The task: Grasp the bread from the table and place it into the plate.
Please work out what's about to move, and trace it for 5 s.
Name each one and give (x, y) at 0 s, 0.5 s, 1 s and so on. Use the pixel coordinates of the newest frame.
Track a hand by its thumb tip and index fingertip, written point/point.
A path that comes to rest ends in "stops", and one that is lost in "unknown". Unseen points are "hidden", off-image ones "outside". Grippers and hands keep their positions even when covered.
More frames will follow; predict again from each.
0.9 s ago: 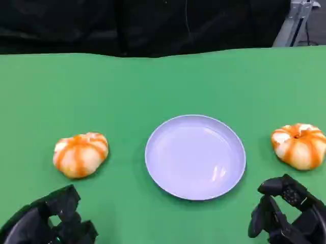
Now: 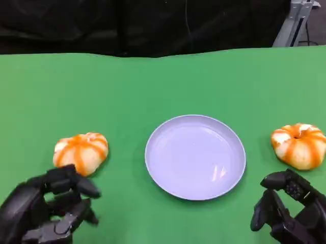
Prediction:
orange striped bread: (81, 155) (81, 155) (81, 155) (81, 155) (82, 155) (82, 154) (85, 152) (89, 149) (101, 133) (145, 133) (183, 144)
left robot hand: (96, 223)/(99, 195) (90, 191)/(101, 144) (87, 174)/(99, 124) (86, 176)/(91, 137) (87, 174)/(93, 136) (88, 172)/(94, 136) (90, 169)/(95, 135) (93, 166)/(97, 134) (104, 151)/(109, 119) (148, 150)/(154, 119) (184, 160)/(193, 131)

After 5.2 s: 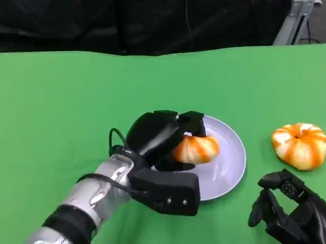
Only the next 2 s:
orange striped bread: (194, 149) (201, 160) (209, 170) stops
left robot hand: (194, 166)/(204, 137) (195, 173)/(206, 129) (196, 180)/(207, 120) (168, 142)/(178, 109) (112, 172)/(122, 198)

